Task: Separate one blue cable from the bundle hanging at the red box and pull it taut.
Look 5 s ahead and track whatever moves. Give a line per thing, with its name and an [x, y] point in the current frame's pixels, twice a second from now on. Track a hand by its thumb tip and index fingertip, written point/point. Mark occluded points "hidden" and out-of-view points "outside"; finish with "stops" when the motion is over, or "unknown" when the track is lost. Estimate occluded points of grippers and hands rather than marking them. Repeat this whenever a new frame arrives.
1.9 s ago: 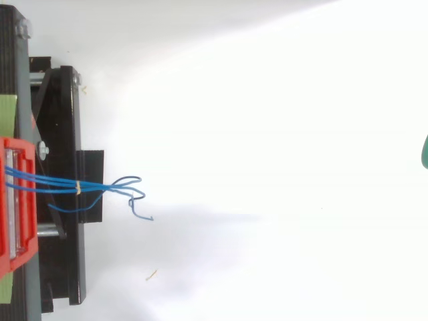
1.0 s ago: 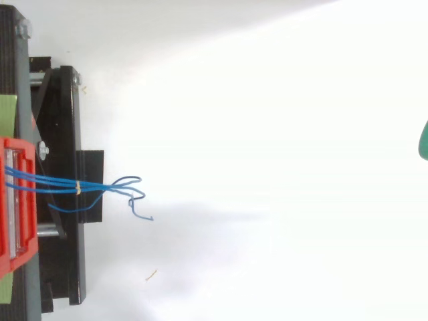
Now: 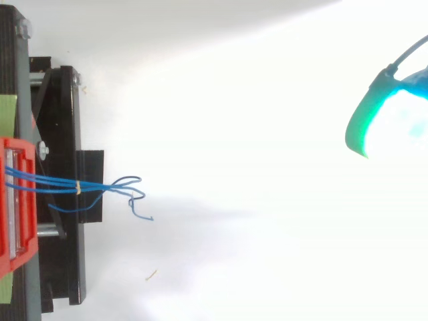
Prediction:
robot hand with glowing fingertips: [427, 224]/[373, 159] [427, 223]/[312, 163] [407, 224]/[257, 165] [294, 211]/[187, 154] [232, 209]/[145, 158] [193, 198]/[123, 161] [168, 200]/[104, 170] [146, 211]/[87, 185] [125, 224]/[72, 203] [123, 232]/[71, 213] [129, 234]/[77, 216]

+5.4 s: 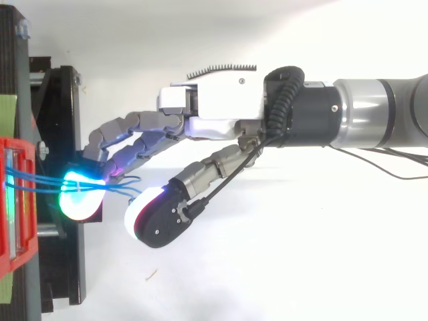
blue cable: [84, 184] [84, 184] [84, 184] [85, 185] [87, 189] [94, 192] [101, 196] [108, 198] [106, 203] [107, 206] [109, 207]
blue cable: [88, 187] [88, 187] [88, 187] [88, 188] [90, 193] [95, 196] [100, 199] [104, 201] [104, 206] [104, 209] [104, 210]
blue cable: [76, 191] [76, 191] [76, 191] [76, 191] [77, 194] [82, 198] [87, 203] [91, 206] [89, 214] [89, 219] [90, 221]
small yellow band: [78, 187] [78, 187] [78, 187] [78, 188] [79, 190] [81, 193] [83, 197] [85, 199] [97, 205] [107, 209] [112, 211]
robot hand with glowing fingertips: [131, 234]/[79, 218] [135, 227]/[85, 215] [139, 218]/[91, 206] [142, 210]/[94, 199] [138, 219]/[90, 207] [137, 223]/[93, 211] [135, 227]/[97, 214] [131, 226]/[99, 217] [137, 229]/[111, 225] [146, 238]/[121, 230] [145, 239]/[126, 233]

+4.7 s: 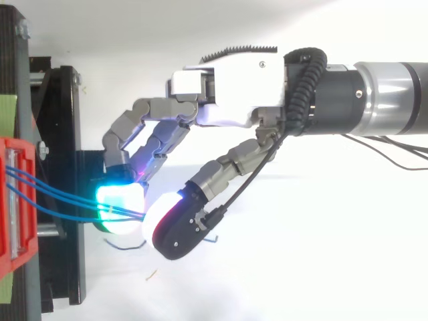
blue cable: [108, 207] [109, 207] [106, 203] [106, 201] [106, 199] [105, 192] [105, 190] [106, 189] [106, 187] stops
blue cable: [104, 210] [104, 211] [98, 205] [98, 207] [97, 208] [96, 202] [96, 200] stops
blue cable: [90, 220] [90, 222] [86, 218] [85, 220] [84, 220] [83, 215] [83, 214] stops
small yellow band: [110, 210] [114, 211] [120, 208] hidden hidden hidden hidden hidden hidden hidden hidden
robot hand with glowing fingertips: [148, 242]/[124, 232] [142, 237]/[127, 233] [149, 244]/[130, 231] [148, 242]/[132, 229] [145, 238]/[134, 226] [137, 227]/[129, 222] [146, 234]/[129, 221] [154, 240]/[131, 221] [153, 239]/[134, 220] [153, 237]/[137, 219] [153, 235]/[136, 216]

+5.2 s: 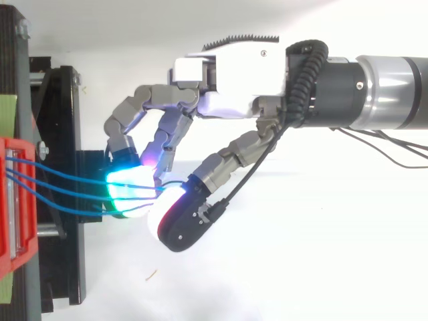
blue cable: [97, 198] [96, 195] [96, 197] [94, 201] [92, 206] [85, 210] [78, 213] [78, 214] stops
blue cable: [83, 213] [82, 210] [81, 211] [78, 216] [72, 221] [69, 222] [68, 221] [69, 223] stops
robot hand with glowing fingertips: [153, 234]/[135, 215] [138, 207]/[132, 214] [143, 218]/[132, 214] [145, 223]/[134, 213] [147, 225]/[136, 213] [147, 222]/[134, 214] [136, 203]/[130, 214] [131, 205]/[128, 214] [129, 211]/[128, 215] stops

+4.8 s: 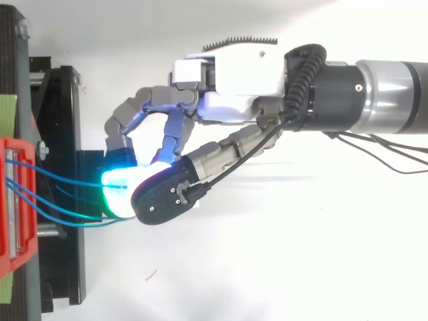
blue cable: [106, 186] [108, 193] [109, 192] [111, 194] stops
robot hand with glowing fingertips: [127, 207]/[126, 216] [132, 213]/[131, 221] [135, 212]/[134, 220] stops

